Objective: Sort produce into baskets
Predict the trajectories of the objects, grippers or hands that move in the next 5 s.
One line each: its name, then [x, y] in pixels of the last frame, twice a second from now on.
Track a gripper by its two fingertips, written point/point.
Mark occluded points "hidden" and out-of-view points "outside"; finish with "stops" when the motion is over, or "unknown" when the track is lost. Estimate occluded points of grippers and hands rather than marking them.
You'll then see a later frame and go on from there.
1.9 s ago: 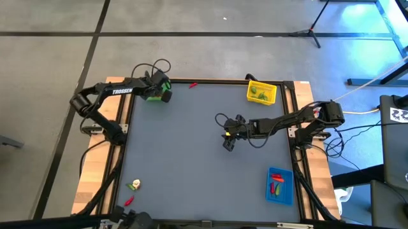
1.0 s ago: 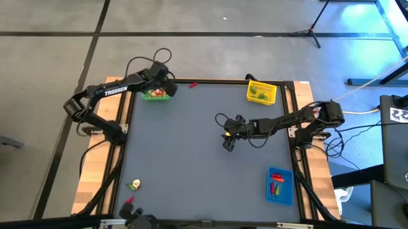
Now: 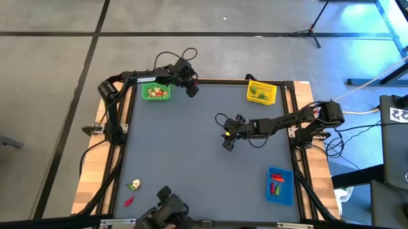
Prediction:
red chili pepper: [193, 85] hidden [194, 84] [197, 83] [208, 107] [216, 151] [219, 155] [220, 155] [220, 155] [234, 166] [248, 178]
robot's left gripper: [191, 81]/[195, 86] [191, 85]/[194, 88] [192, 87]/[192, 88] [196, 84]/[196, 86] [208, 107]/[208, 108] [215, 149]/[215, 151] [218, 155]/[218, 157] [219, 154]/[219, 156] [219, 154]/[219, 156] [216, 153]/[215, 162] [207, 159]/[206, 167]
robot's right gripper: [222, 135]/[225, 130] [222, 135]/[225, 130] [222, 135]/[225, 129] [222, 135]/[225, 129] [225, 143]/[227, 136] [228, 160]/[229, 152] [223, 162]/[223, 154] [222, 160]/[222, 154] [222, 157]/[222, 156] [224, 162]/[224, 161] [242, 176]/[242, 175]

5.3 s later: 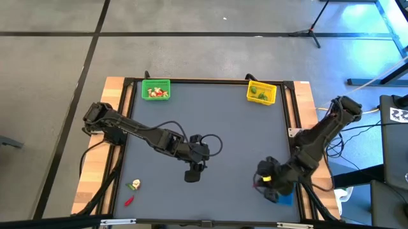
red chili pepper: [257, 185] hidden hidden hidden [280, 189] stops
robot's left gripper: [207, 158]/[206, 167] [208, 156]/[207, 164] [208, 156]/[207, 164] [207, 156]/[207, 165] [180, 170]/[181, 178] [154, 185]/[156, 193] [135, 186]/[140, 193] [133, 186]/[139, 191] [134, 185]/[141, 190] [136, 185]/[142, 190] [137, 185]/[139, 187]
robot's right gripper: [257, 185]/[257, 184] [278, 193]/[278, 192] [281, 189]/[283, 187] [273, 189]/[277, 182] [245, 174]/[248, 165] [236, 161]/[239, 152] stops

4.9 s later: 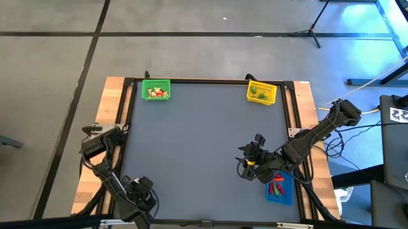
robot's left gripper: [137, 186]/[140, 189] [137, 185]/[138, 185] [141, 185]/[141, 185] [155, 171]/[155, 171] [166, 152]/[166, 152] [169, 126]/[169, 126] [165, 103]/[165, 103] [159, 88]/[159, 88] [155, 86]/[159, 88] [179, 95]/[183, 100] [183, 134]/[184, 140]
robot's right gripper: [236, 158]/[239, 149] [234, 162]/[237, 153] [233, 163]/[237, 154] [230, 166]/[232, 157] [227, 161]/[230, 152] [223, 153]/[227, 146] [217, 139]/[222, 132] [212, 130]/[218, 125] [211, 131]/[216, 125] stops

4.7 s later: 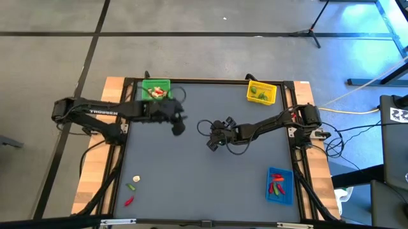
robot's left gripper: [185, 110]/[187, 115] [177, 147]/[178, 153] [147, 162]/[150, 167] [136, 172]/[139, 177] [134, 178]/[137, 183] [136, 178]/[137, 179] [147, 175]/[147, 176] [161, 163]/[161, 164] [170, 133]/[170, 134] [164, 102]/[165, 103] [157, 88]/[158, 89]

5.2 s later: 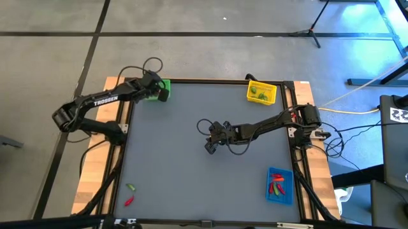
green chili pepper: [131, 187] [131, 187] [131, 187] hidden hidden hidden hidden hidden [164, 134] [177, 137] [184, 146]
robot's left gripper: [155, 86]/[157, 87] [172, 101]/[175, 105] [179, 139]/[179, 145] [164, 174]/[162, 180] [137, 187]/[136, 194] [131, 185]/[130, 191] [131, 188]/[131, 189] [153, 167]/[153, 168] [164, 137]/[164, 138] [178, 139]/[178, 140] [186, 149]/[186, 150]
robot's right gripper: [207, 139]/[212, 134] [206, 139]/[211, 134] [206, 139]/[211, 134] [206, 139]/[211, 134] [206, 139]/[211, 134] [206, 139]/[211, 134] [206, 139]/[211, 134] [206, 139]/[211, 134] [206, 139]/[211, 134] [194, 150]/[196, 143] [186, 153]/[187, 143]

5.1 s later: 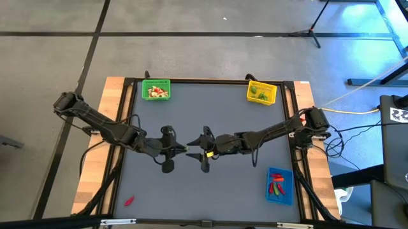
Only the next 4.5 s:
green chili pepper: [185, 148] [185, 148] [187, 149] hidden hidden hidden hidden hidden hidden [281, 185]
robot's left gripper: [186, 149]/[187, 151] [186, 149]/[186, 151] [185, 146]/[185, 154] [184, 145]/[185, 153] [183, 145]/[184, 153] [183, 145]/[184, 153] [179, 161]/[179, 168] [156, 190]/[156, 196] [128, 206]/[131, 211] [126, 203]/[128, 206]
robot's right gripper: [186, 154]/[187, 145] [187, 150]/[187, 150] [197, 159]/[197, 158] [238, 181]/[238, 180] [272, 187]/[272, 186] [281, 185]/[282, 182] [254, 183]/[256, 174] [234, 163]/[237, 155] [232, 150]/[236, 142] [232, 151]/[235, 143]

